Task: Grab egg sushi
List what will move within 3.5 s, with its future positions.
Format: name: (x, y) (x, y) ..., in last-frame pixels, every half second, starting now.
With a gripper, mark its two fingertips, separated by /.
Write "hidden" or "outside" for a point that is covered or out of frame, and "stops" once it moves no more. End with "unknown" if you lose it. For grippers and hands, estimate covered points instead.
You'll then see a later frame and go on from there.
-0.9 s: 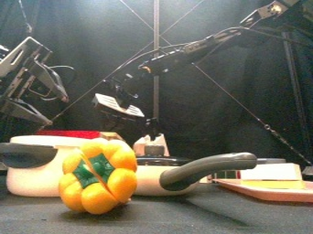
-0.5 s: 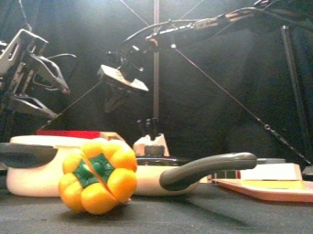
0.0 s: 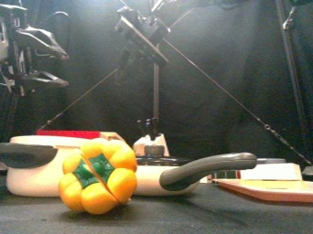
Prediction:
yellow and white egg sushi: (271, 176) (271, 176) (271, 176) (271, 176) (271, 176) (271, 176) (261, 163) (242, 140)
left gripper: (67, 58)/(67, 84) (77, 69)/(78, 89) (77, 73)/(79, 90) (77, 78)/(80, 91) (75, 82)/(78, 95) (73, 86)/(75, 99) (72, 88)/(74, 101) (71, 88)/(74, 102)
right gripper: (117, 82)/(120, 84) (154, 83)/(156, 85) (197, 96)/(202, 102) (241, 109)/(247, 118) (252, 136)/(257, 140) (264, 164)/(267, 162) (259, 161)/(265, 158) (242, 137)/(253, 134)

